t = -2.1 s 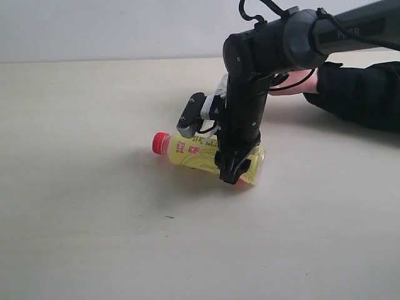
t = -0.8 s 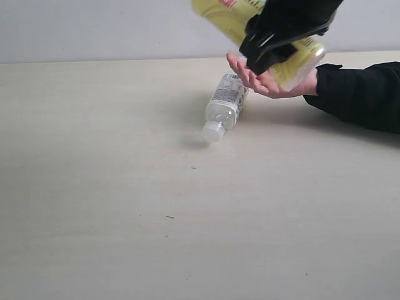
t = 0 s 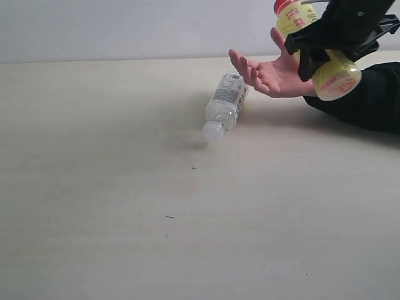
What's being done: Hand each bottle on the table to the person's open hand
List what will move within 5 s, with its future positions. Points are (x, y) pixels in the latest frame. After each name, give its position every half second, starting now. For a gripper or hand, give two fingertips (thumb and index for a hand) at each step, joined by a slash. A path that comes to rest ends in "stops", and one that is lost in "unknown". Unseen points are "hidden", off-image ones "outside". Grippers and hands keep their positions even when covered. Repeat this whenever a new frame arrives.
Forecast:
yellow bottle with red cap: (317, 51) (296, 61) (287, 61) (285, 57) (282, 60) hidden hidden hidden hidden hidden hidden
person's hand: (274, 29)/(231, 51) (284, 23)/(237, 44) (289, 17)/(244, 34) (289, 15)/(249, 29) (286, 19)/(247, 33) outside outside outside outside outside outside
robot's right gripper: (299, 76)/(332, 69) (275, 81)/(305, 77) (271, 83)/(300, 81) (268, 79)/(300, 77) (272, 55)/(311, 52) (350, 15)/(351, 15) outside outside stops

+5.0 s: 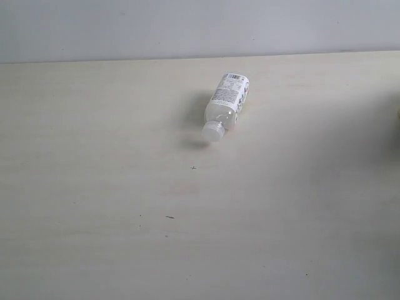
person's hand: outside (325, 0)/(290, 0) (310, 9)/(270, 13) (296, 17)/(250, 25) (281, 26)/(231, 38) (281, 26)/(230, 38) (281, 26)/(230, 39) (283, 26)/(230, 39) (283, 26)/(229, 41) (280, 26)/(229, 42) (279, 27)/(228, 43)
robot's right gripper: outside outside outside outside (258, 33)/(258, 33) (221, 55)/(229, 59) (227, 56)/(228, 56) (175, 72)/(193, 82) (207, 111)/(238, 118) (198, 86)/(234, 100) (208, 90)/(243, 103)

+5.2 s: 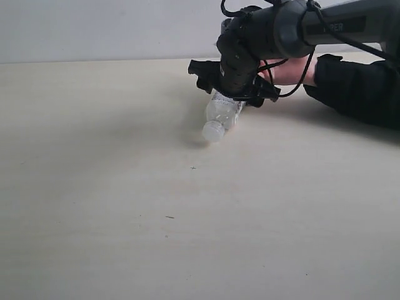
clear bottle with white cap: (226, 105) (225, 105) (224, 105) (217, 106) (178, 85) (167, 53) (195, 19) (226, 42) (280, 55) (297, 67) (281, 71)
person's hand: (278, 27)/(228, 44) (277, 28)/(228, 44) (276, 28)/(228, 44) (275, 28)/(228, 44) (271, 29)/(230, 45) (268, 31)/(229, 51) (267, 35)/(229, 59) (266, 36)/(228, 61) (267, 37)/(227, 60) (271, 37)/(230, 55) (277, 33)/(236, 50)
robot's right gripper: (211, 91)/(246, 102) (203, 84)/(236, 97) (208, 97)/(243, 101) (209, 100)/(238, 105) (153, 68)/(188, 66) (140, 41)/(180, 37) (161, 0)/outside (170, 30)/(211, 17) (267, 48)/(308, 39) (269, 67)/(304, 62) (256, 52)/(289, 48)

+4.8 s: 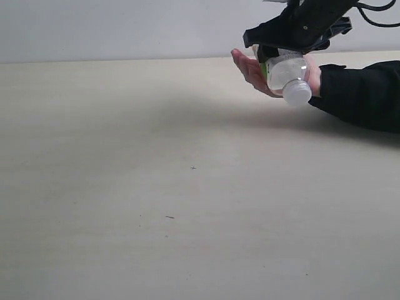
clear bottle with white cap: (284, 70) (276, 72) (276, 69) (273, 67) (306, 27) hidden hidden hidden hidden hidden hidden
person's hand: (275, 34)/(234, 50) (281, 31)/(238, 49) (281, 28)/(242, 44) (279, 24)/(243, 47) (295, 12)/(260, 21) (353, 2)/(324, 1) outside outside outside outside outside
robot's right gripper: (260, 58)/(293, 53) (253, 63)/(285, 58) (249, 58)/(288, 53) (271, 19)/(304, 15) (348, 83)/(348, 83) (375, 60)/(375, 60) outside outside outside stops

